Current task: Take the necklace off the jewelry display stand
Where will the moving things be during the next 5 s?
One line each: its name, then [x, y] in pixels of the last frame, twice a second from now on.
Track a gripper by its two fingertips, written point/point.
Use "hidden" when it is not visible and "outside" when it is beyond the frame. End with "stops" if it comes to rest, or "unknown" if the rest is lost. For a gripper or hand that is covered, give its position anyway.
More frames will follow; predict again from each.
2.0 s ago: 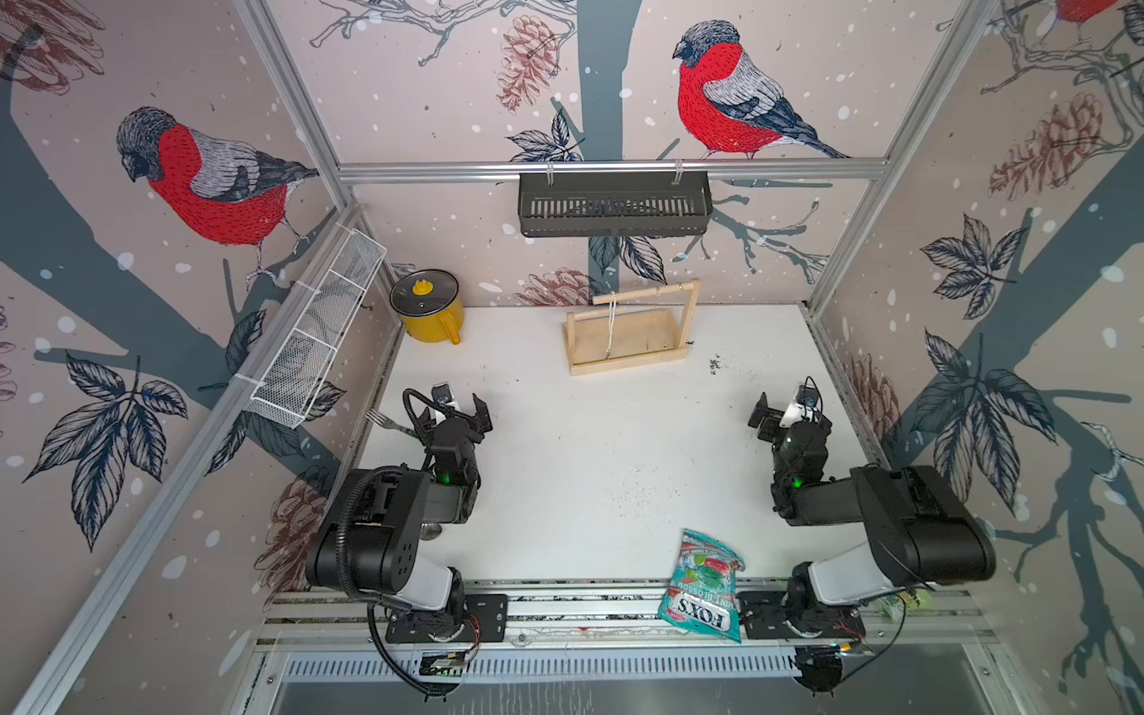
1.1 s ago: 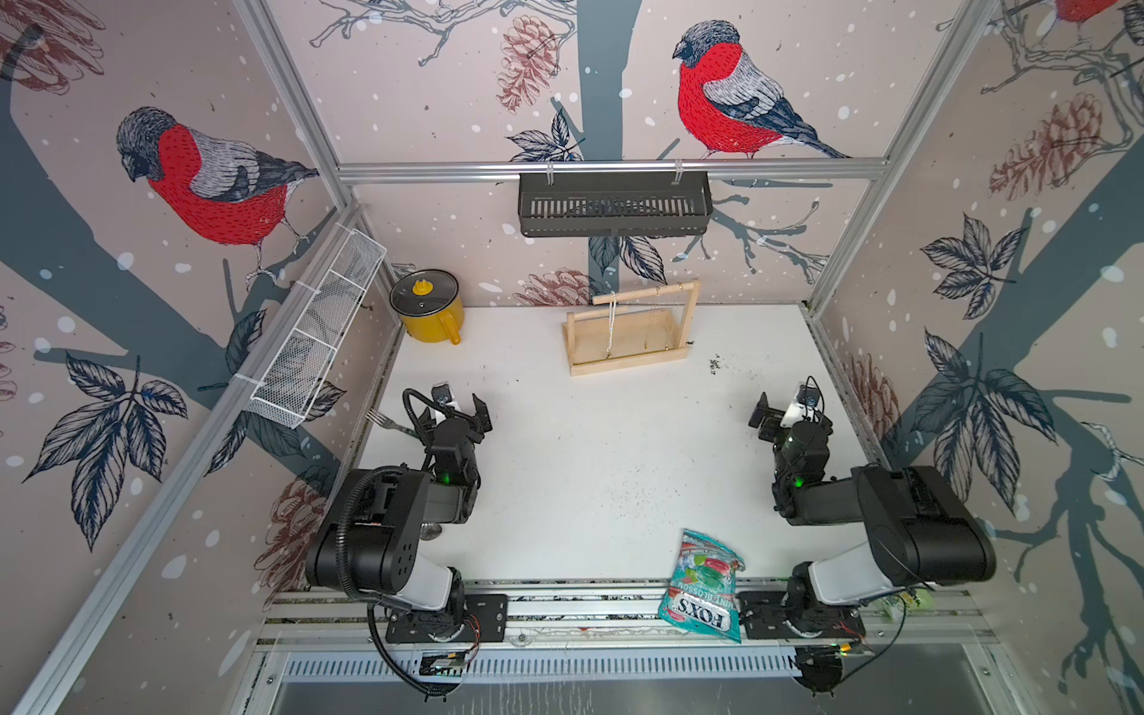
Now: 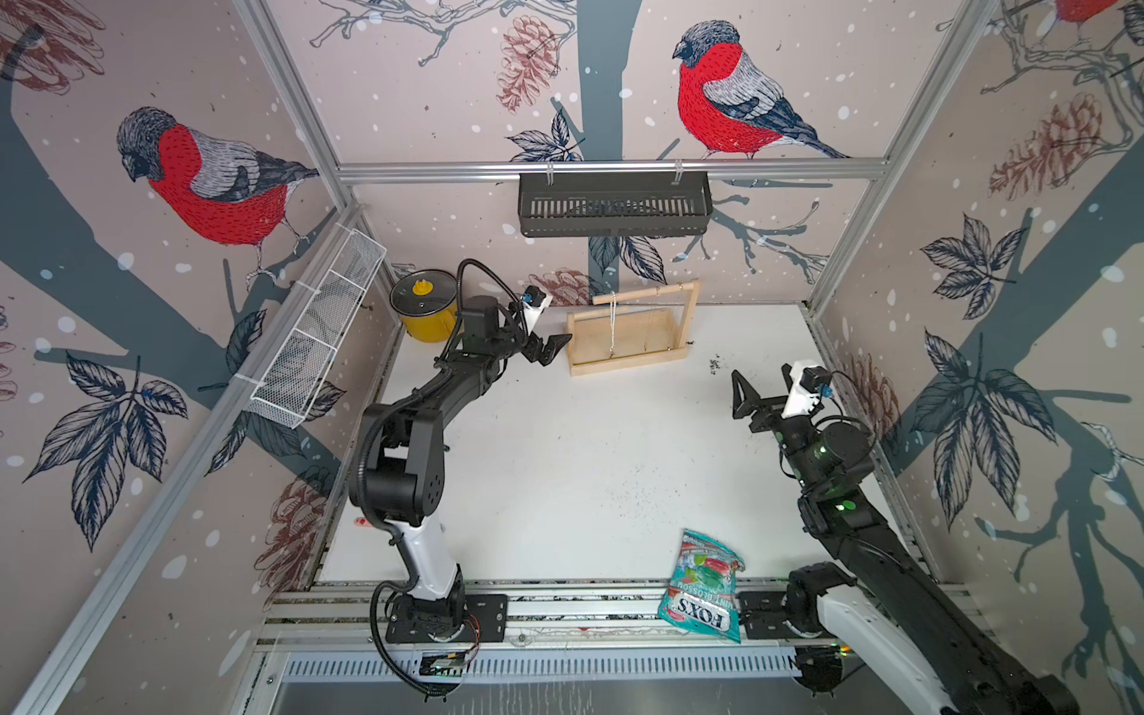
wooden jewelry display stand: [631, 331] [631, 331] [631, 331] [631, 331] [634, 338] [638, 345] [649, 366] [654, 382] stops
white pearl necklace: [611, 325] [611, 325] [611, 325] [611, 325] [614, 333] [617, 342] [628, 361] [635, 376] stops
thin metal chain necklace: [652, 318] [652, 318] [652, 318] [652, 318] [655, 325] [658, 333] [671, 355] [680, 374] stops
robot's left gripper: [544, 309]/[570, 335] [564, 305]/[577, 328] [567, 312]/[578, 329] [572, 316]/[579, 328] [576, 320]/[580, 327] [578, 329]/[580, 334] [591, 354]/[592, 360] [591, 369]/[592, 375] [579, 378]/[583, 396] [560, 352]/[573, 386] [527, 337]/[557, 371]
robot's right gripper: [734, 372]/[781, 366] [709, 388]/[755, 376] [704, 390]/[750, 378] [706, 390]/[753, 379] [707, 397]/[753, 388] [710, 399]/[756, 389] [717, 405]/[763, 397] [731, 411]/[777, 406] [732, 411]/[777, 407] [731, 410]/[776, 407] [681, 410]/[718, 391]

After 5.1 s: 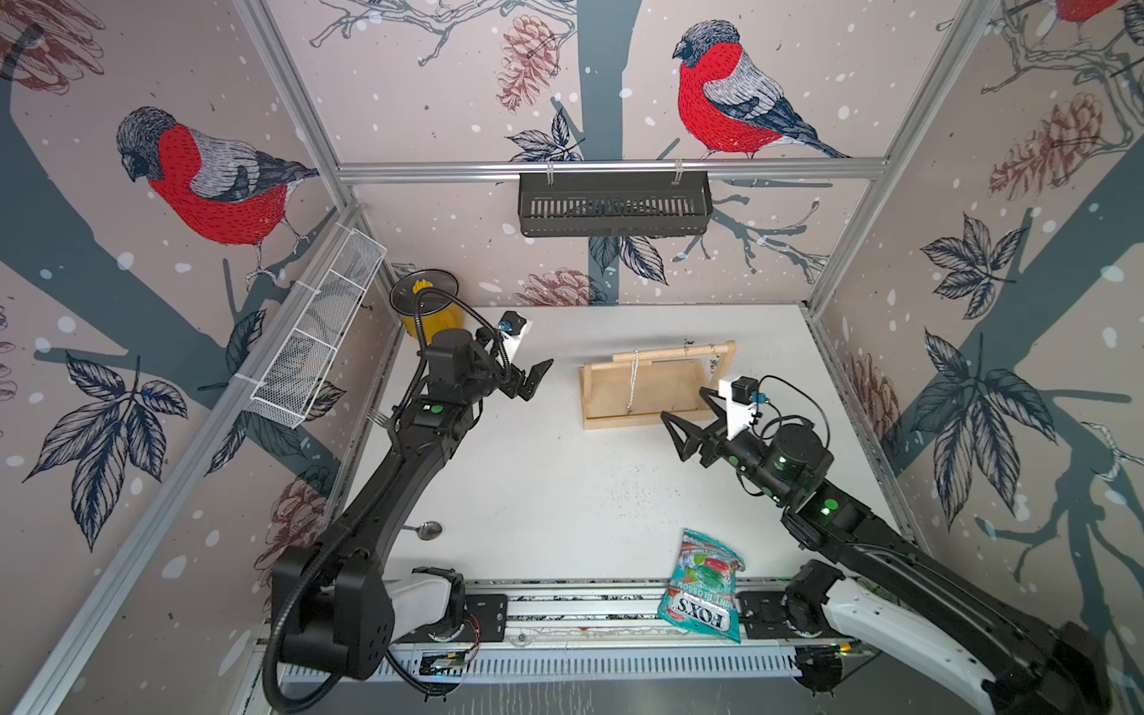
robot's left gripper: [515, 333]/[551, 361] [492, 384]/[530, 389] [537, 390]/[573, 403] [556, 408]/[591, 424] [567, 411]/[601, 429] [565, 415]/[599, 433] [564, 415]/[598, 434] [563, 417]/[597, 436] [561, 416]/[595, 435] [560, 417]/[595, 436] [554, 412]/[591, 426]
robot's right gripper: [663, 414]/[699, 391] [624, 398]/[665, 381] [620, 373]/[657, 367] [629, 371]/[658, 366] [627, 365]/[653, 360] [631, 360]/[656, 356] [629, 360]/[649, 357] [631, 359]/[646, 357] [627, 356]/[636, 354] [618, 362]/[630, 359] [615, 360]/[637, 357]

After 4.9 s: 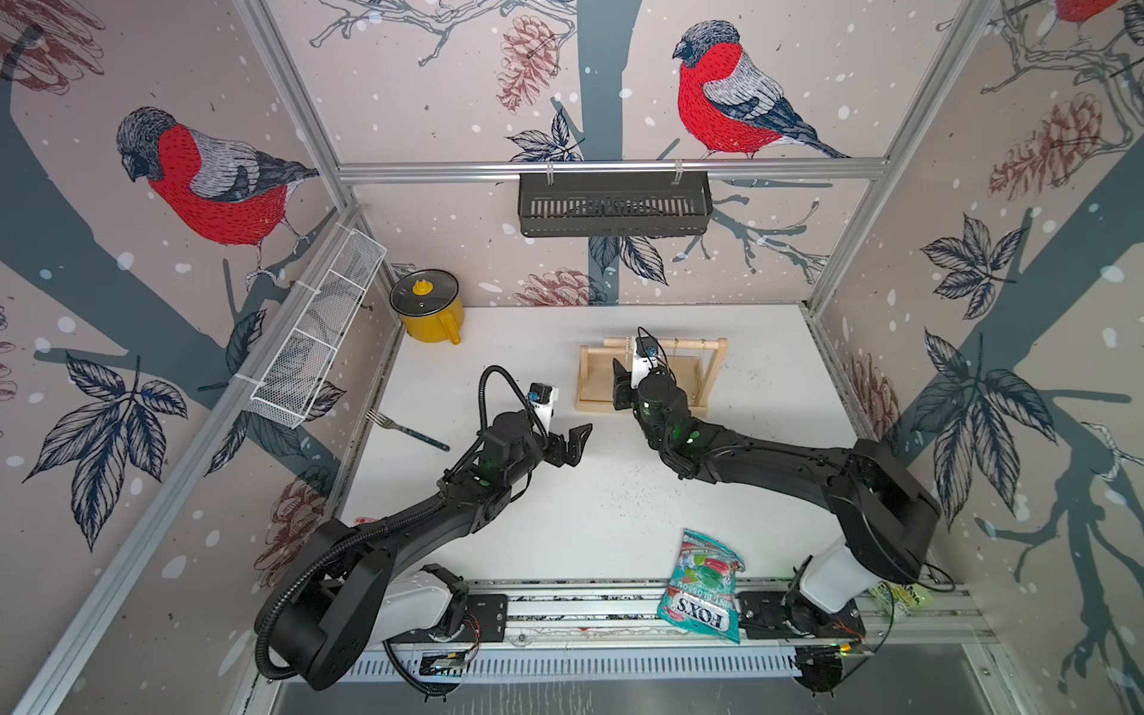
white pearl necklace: [627, 372] [626, 372] [623, 371] [618, 370] [604, 371] [586, 369] [581, 363] [578, 376] [582, 394] [588, 407] [591, 406]
robot's left gripper: [554, 412]/[591, 426] [553, 414]/[590, 427] [554, 415]/[590, 428] [554, 417]/[591, 430] [554, 417]/[590, 430] [550, 417]/[587, 427] [540, 431]/[577, 433] [551, 458]/[582, 471] [570, 440]/[593, 455] [585, 434]/[602, 446] [596, 432]/[608, 440]
robot's right gripper: [614, 360]/[637, 357] [618, 353]/[637, 352] [620, 348]/[635, 348] [621, 346]/[624, 346] [604, 350]/[607, 350] [590, 338]/[593, 338] [585, 333]/[587, 333] [579, 349]/[582, 348] [579, 367]/[582, 365] [585, 380]/[587, 378] [591, 379]/[593, 377]

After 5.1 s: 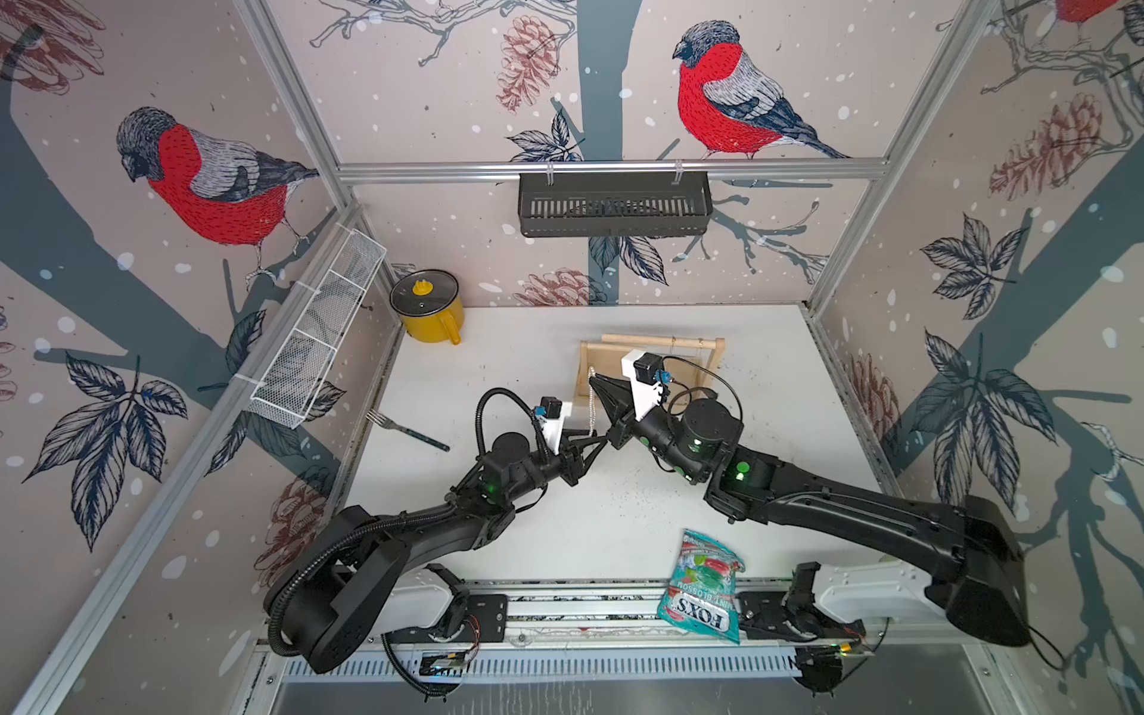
white pearl necklace: [592, 406] [594, 407] [596, 414] [596, 451] [584, 479] [577, 492] stops
robot's left gripper: [597, 433]/[607, 440] [600, 437]/[603, 439] [602, 443]/[604, 445] [593, 486]/[594, 487] [574, 515]/[576, 515] [574, 519]/[576, 519] [576, 515]/[580, 515] [570, 508]/[587, 509] [559, 508]/[578, 509] [540, 491]/[571, 491] [523, 451]/[566, 454]
robot's right gripper: [591, 379]/[593, 377] [592, 380]/[594, 379] [592, 384]/[595, 382] [600, 403]/[602, 402] [584, 430]/[587, 429] [577, 438]/[580, 437] [579, 441]/[581, 440] [578, 441]/[582, 439] [570, 440]/[586, 434] [558, 431]/[591, 419] [575, 408]/[616, 389]

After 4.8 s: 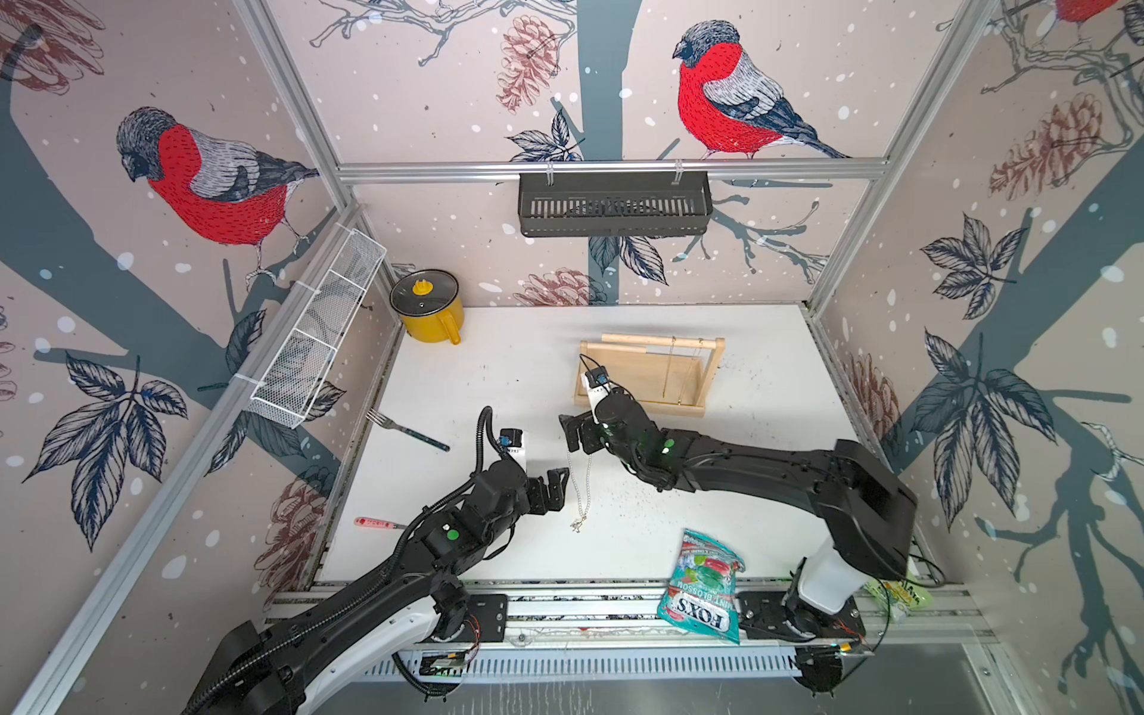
thin metal chain necklace: [669, 368] [669, 368] [669, 368] [669, 368] [669, 368] [669, 368] [670, 367] [669, 366] [658, 365] [642, 365] [623, 365]
robot's left gripper: [526, 469]/[567, 471] [545, 424]/[587, 429] [563, 416]/[604, 424] [564, 414]/[605, 424] [565, 416]/[605, 426] [564, 416]/[605, 427] [565, 417]/[605, 429] [564, 419]/[604, 430] [561, 421]/[602, 432] stops
robot's right gripper: [560, 418]/[601, 401] [630, 402]/[670, 387] [676, 375]/[700, 373] [665, 362]/[684, 361] [664, 354]/[679, 353] [665, 351]/[677, 351] [666, 347]/[676, 347] [669, 345]/[673, 345] [661, 342]/[662, 342] [642, 342]/[643, 342] [622, 341]/[623, 340]

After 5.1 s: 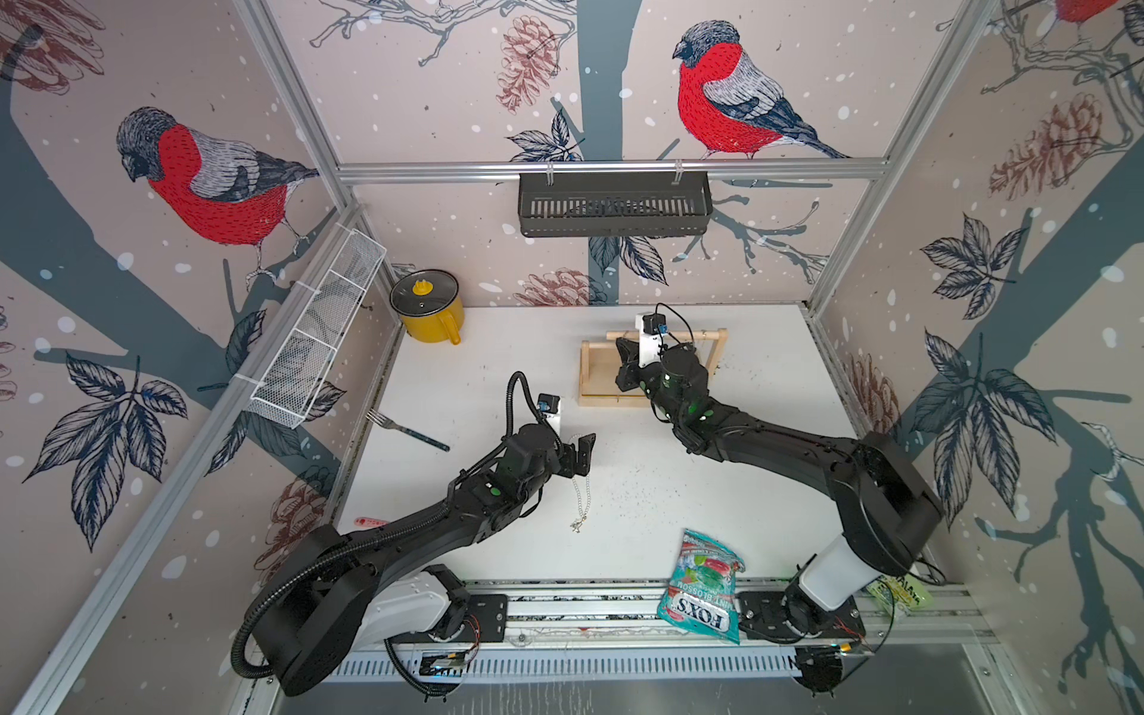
thin metal chain necklace: [618, 365] [602, 365] [597, 363] [594, 365] [591, 374] [596, 387] [598, 394] stops
robot's left gripper: [552, 426]/[593, 436] [544, 428]/[583, 437] [547, 428]/[586, 438] [551, 431]/[582, 441] [562, 427]/[591, 437] [588, 425]/[608, 436] [594, 423]/[611, 433] [601, 425]/[610, 432] stops
robot's right gripper: [617, 341]/[618, 341] [601, 340]/[602, 339] [595, 336]/[596, 336] [593, 338]/[594, 337] [588, 349]/[589, 348] [596, 359]/[598, 358] stops

